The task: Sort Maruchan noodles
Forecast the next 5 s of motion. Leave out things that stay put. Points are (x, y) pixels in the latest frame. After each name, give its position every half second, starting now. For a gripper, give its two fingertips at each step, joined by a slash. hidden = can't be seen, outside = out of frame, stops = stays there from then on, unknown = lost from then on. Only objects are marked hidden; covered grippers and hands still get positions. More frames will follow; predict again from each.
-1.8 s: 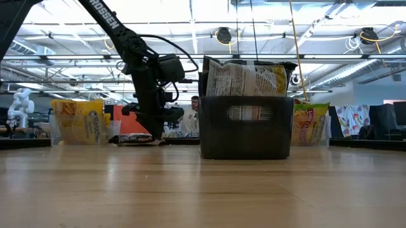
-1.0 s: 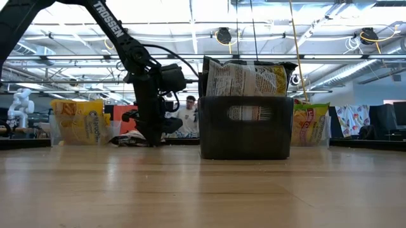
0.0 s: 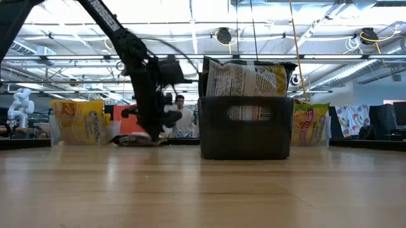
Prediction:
black noodle packet: (138, 139) (139, 130) (140, 120) (140, 109) (141, 97) (147, 83) (163, 66) (172, 55) (188, 49) (203, 37) (208, 28)
robot's left gripper: (156, 141)/(156, 141) (152, 109)/(152, 109) (142, 97)/(142, 97) (142, 97)/(142, 97) (142, 74)/(142, 74) (144, 57)/(144, 57) (162, 35)/(162, 35) (172, 16)/(172, 16) (190, 17)/(190, 17) outside outside
robot's right gripper: outside outside outside outside outside outside outside outside outside (237, 15)/(237, 17) (234, 9)/(231, 13)

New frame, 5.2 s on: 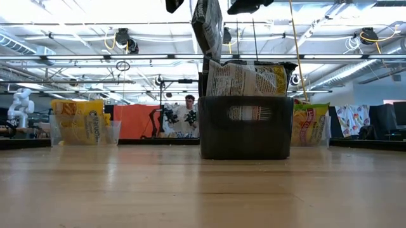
black noodle packet: (208, 27) (209, 27) (209, 26) (211, 25) (211, 25) (210, 28) (210, 31) (228, 51) (229, 63) (227, 76) (226, 87)
robot's left gripper: outside outside outside outside outside outside outside (208, 21)/(208, 21) (209, 33)/(209, 33) (208, 39)/(208, 39) (212, 60)/(212, 60)
robot's right gripper: (231, 9)/(228, 13) (224, 13)/(221, 16) (222, 11)/(219, 14) (220, 22)/(217, 23) (219, 23)/(219, 23) (224, 25)/(224, 25) (233, 21)/(233, 21) (239, 25)/(239, 25) (244, 29)/(244, 29) (244, 47)/(244, 47) (245, 53)/(245, 53)

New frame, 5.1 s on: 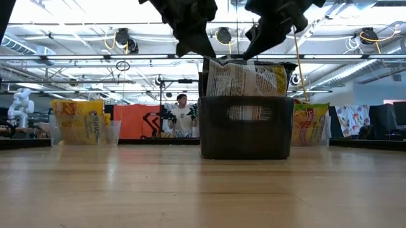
robot's left gripper: (213, 60)/(213, 60) (209, 63)/(209, 63) (202, 66)/(202, 66) (200, 66)/(200, 66) (202, 68)/(202, 68) (209, 73)/(209, 72) (208, 74)/(209, 73) (210, 61)/(210, 60) (196, 34)/(196, 33) (131, 29)/(131, 28) outside
robot's right gripper: (245, 58)/(245, 58) (240, 56)/(240, 56) (237, 53)/(237, 53) (239, 54)/(239, 54) (242, 71)/(242, 71) (241, 71)/(241, 71) (239, 61)/(237, 63) (247, 30)/(246, 33) (247, 18)/(246, 21) (255, 8)/(254, 11) (259, 2)/(258, 6)

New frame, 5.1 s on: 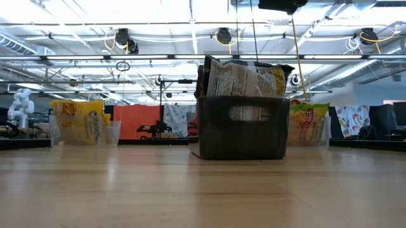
robot's left gripper: outside (12, 15)/(11, 12) outside outside outside outside outside outside outside outside outside
robot's right gripper: (259, 2)/(258, 5) (259, 1)/(258, 6) outside/(258, 5) outside/(258, 5) outside/(258, 5) outside/(258, 4) outside outside outside outside outside

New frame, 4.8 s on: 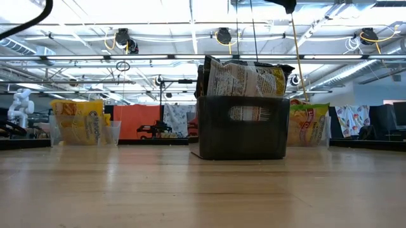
yellow noodle packet: hidden hidden hidden hidden hidden hidden (1, 80) (70, 96) (124, 43) (108, 49) (103, 69)
robot's left gripper: outside outside outside outside outside outside outside (94, 59)/(94, 59) (132, 20)/(132, 20) (117, 28)/(117, 28) (112, 54)/(112, 54)
robot's right gripper: outside outside outside outside outside outside outside outside/(246, 4) outside stops

